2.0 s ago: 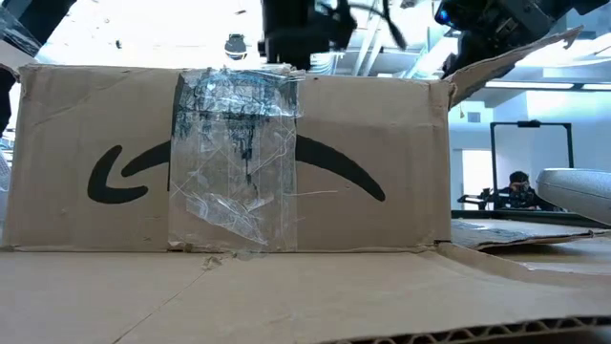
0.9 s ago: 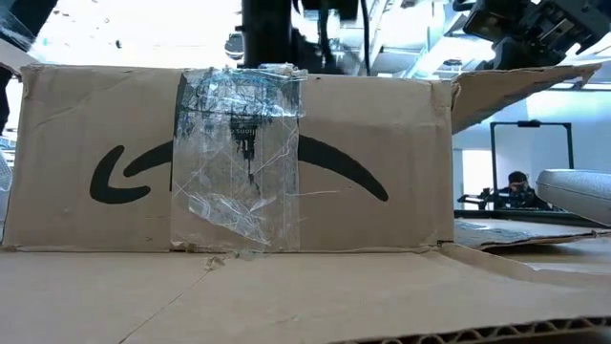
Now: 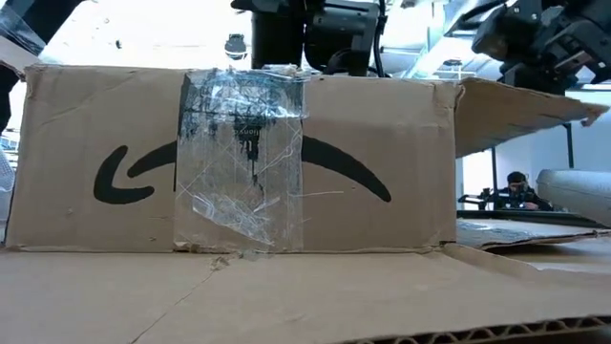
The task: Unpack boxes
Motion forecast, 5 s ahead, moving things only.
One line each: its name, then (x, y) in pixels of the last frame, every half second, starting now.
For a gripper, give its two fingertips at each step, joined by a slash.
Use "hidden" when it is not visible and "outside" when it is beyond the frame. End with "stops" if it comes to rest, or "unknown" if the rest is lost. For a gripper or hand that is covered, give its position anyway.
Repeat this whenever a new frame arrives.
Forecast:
brown cardboard box: (242, 177) (242, 177) (254, 174) (249, 176) (256, 173) (256, 175) (263, 176) (244, 171) (237, 170) stops
left gripper: (279, 177)/(290, 177) (272, 172)/(284, 172) (267, 158)/(277, 158) (261, 112)/(269, 112) (260, 106)/(267, 106) (254, 96)/(260, 96) (246, 122)/(253, 122) (217, 114)/(225, 114) (241, 73)/(248, 73) (281, 28)/(285, 26) outside
right gripper: (482, 119)/(496, 124) (473, 117)/(487, 124) (469, 95)/(475, 122) (435, 50)/(468, 73) (361, 42)/(411, 69) (348, 112)/(377, 125) (379, 137)/(399, 142) (390, 135)/(410, 140) (436, 76)/(463, 90) (492, 5)/(528, 30) (509, 37)/(540, 67)

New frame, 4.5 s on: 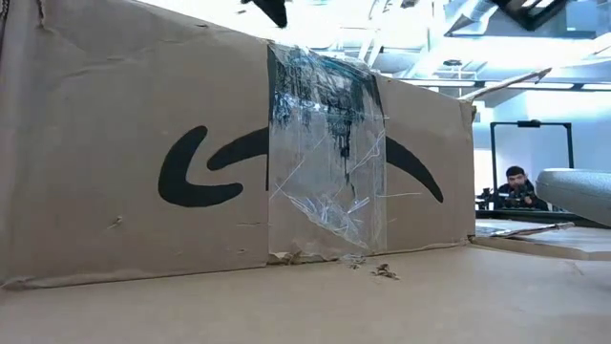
brown cardboard box: (236, 170) (236, 170) (236, 170) (233, 169) (230, 168) (227, 167) (227, 167) (227, 167) (228, 167) (229, 167) (223, 167)
grey padded package: (579, 194) (579, 194) (579, 194) (577, 189) (576, 182) (575, 176) (583, 203) (592, 229) stops
left gripper: (281, 28)/(285, 26) outside outside outside outside outside outside outside outside outside (229, 81)/(239, 81)
right gripper: (492, 5)/(528, 30) (509, 37)/(540, 67) (526, 70)/(552, 104) (522, 105)/(547, 124) (513, 140)/(537, 138) (504, 176)/(527, 153) outside outside outside (461, 43)/(480, 93) (436, 64)/(474, 112)

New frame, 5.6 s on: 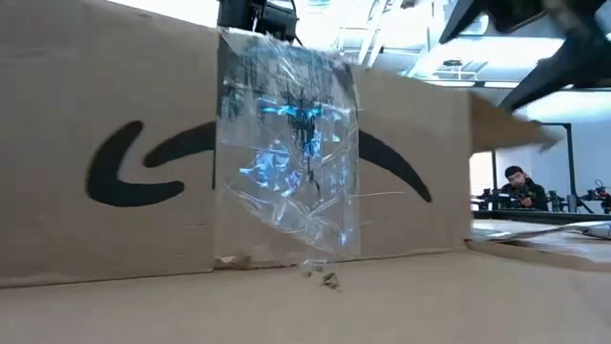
brown cardboard box: (220, 167) (224, 167) (231, 166) (234, 164) (234, 164) (234, 164) (238, 164) (267, 160) (321, 155) (346, 152) (339, 152)
left gripper: (229, 119)/(239, 119) (231, 119)/(241, 119) (229, 114)/(238, 114) (231, 93)/(241, 93) (237, 75)/(247, 75) (234, 90)/(244, 90) (213, 104)/(223, 104) (202, 101)/(212, 101) (231, 104)/(243, 104) (248, 105)/(263, 105) (248, 105)/(263, 105)
right gripper: (441, 42)/(498, 109) (435, 60)/(497, 123) (434, 96)/(487, 135) (440, 92)/(479, 118) (451, 81)/(476, 104) (465, 87)/(483, 108) (481, 86)/(500, 110) (499, 77)/(533, 114) (497, 89)/(528, 117) (492, 96)/(520, 119) (487, 96)/(516, 119)

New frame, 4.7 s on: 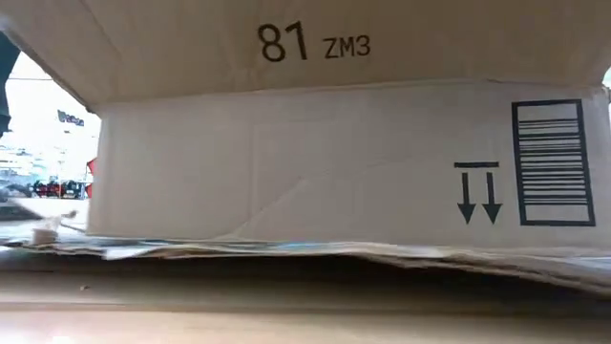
brown cardboard box: (339, 151) (339, 153) (360, 153) (347, 158) (334, 161) (333, 161) (330, 161) stops
left gripper: (248, 105)/(263, 105) (248, 105)/(263, 105) (255, 98)/(270, 98) (252, 96)/(266, 96) (243, 96)/(258, 96) (239, 100)/(253, 100) (239, 110)/(253, 110) (243, 123)/(257, 123) (248, 134)/(263, 134) (249, 140)/(263, 140) (253, 143)/(267, 143)
right gripper: (487, 96)/(516, 119) (487, 96)/(516, 119) (487, 96)/(516, 119) (475, 90)/(504, 116) (468, 86)/(496, 115) (468, 88)/(496, 118) (468, 93)/(496, 126) (474, 106)/(505, 139) (482, 124)/(516, 158) (488, 135)/(517, 168) (492, 139)/(521, 172)

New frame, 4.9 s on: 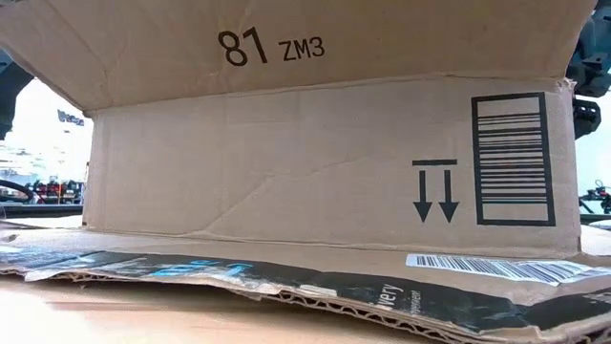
brown cardboard box: (326, 161) (324, 161) (322, 162) (319, 162) (315, 162) (316, 163) (319, 159) (323, 146) (327, 132) (312, 137) (269, 167)
left gripper: (253, 143)/(267, 143) (253, 143)/(267, 143) (253, 143)/(267, 143) (253, 143)/(267, 143) (255, 143)/(269, 143) (262, 143)/(276, 143) (274, 137)/(291, 135) (290, 121)/(313, 114) (305, 105)/(335, 94) (328, 83)/(371, 61) (361, 53)/(426, 11)
right gripper: (492, 139)/(520, 172) (494, 140)/(522, 173) (495, 142)/(524, 173) (496, 143)/(525, 174) (496, 143)/(525, 174) (496, 143)/(525, 174) (495, 141)/(523, 171) (492, 134)/(518, 164) (489, 128)/(514, 157) (489, 130)/(510, 157) (494, 145)/(509, 167)

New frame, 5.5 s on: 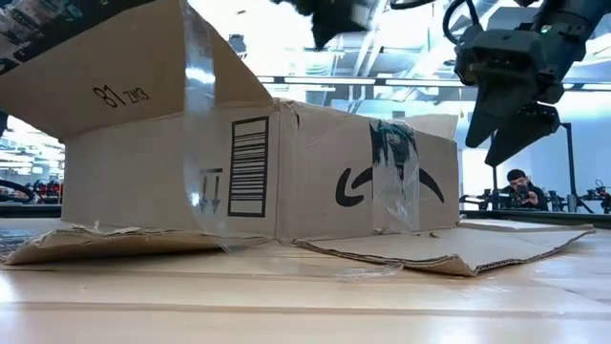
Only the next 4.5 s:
brown cardboard box: (258, 170) (268, 166) (290, 164) (317, 163) (344, 162) (339, 162) (377, 162) (369, 162) (361, 161) (358, 161)
left gripper: (318, 51)/(368, 29) (305, 102)/(343, 97) (302, 121)/(333, 121) (304, 122)/(331, 122) (305, 124)/(329, 124) (305, 124)/(329, 124) (329, 105)/(353, 105) (304, 81)/(327, 81) (278, 57)/(302, 57) outside
right gripper: (469, 146)/(489, 165) (469, 142)/(489, 163) (469, 136)/(490, 159) (469, 130)/(491, 153) (468, 124)/(492, 148) (468, 124)/(492, 148) (468, 124)/(492, 148) (476, 108)/(500, 132) (484, 92)/(508, 116) (487, 86)/(511, 110)

